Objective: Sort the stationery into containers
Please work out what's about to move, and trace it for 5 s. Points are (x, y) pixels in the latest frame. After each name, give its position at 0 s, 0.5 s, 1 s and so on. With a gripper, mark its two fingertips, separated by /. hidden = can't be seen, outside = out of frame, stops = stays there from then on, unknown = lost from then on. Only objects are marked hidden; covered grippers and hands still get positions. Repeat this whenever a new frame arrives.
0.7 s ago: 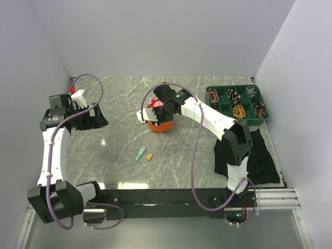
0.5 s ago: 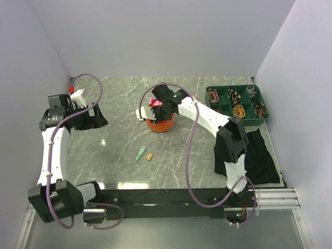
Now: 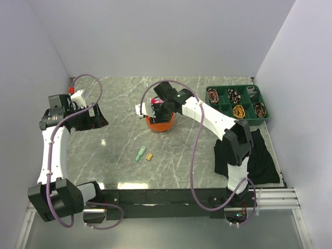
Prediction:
robot's right gripper: (159, 123)/(157, 115) (148, 153)/(144, 146) (142, 157)/(137, 151) (140, 153)/(140, 152) (150, 124)/(149, 121) (156, 121)/(155, 116) (152, 122)/(151, 114) (154, 157)/(148, 150) (151, 161)/(145, 156) (149, 159)/(147, 157) (149, 128)/(147, 125)

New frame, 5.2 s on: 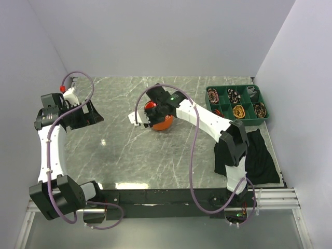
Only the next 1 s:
robot's right gripper: (151, 123)/(149, 120) (153, 121)/(150, 114) (153, 124)/(158, 107)

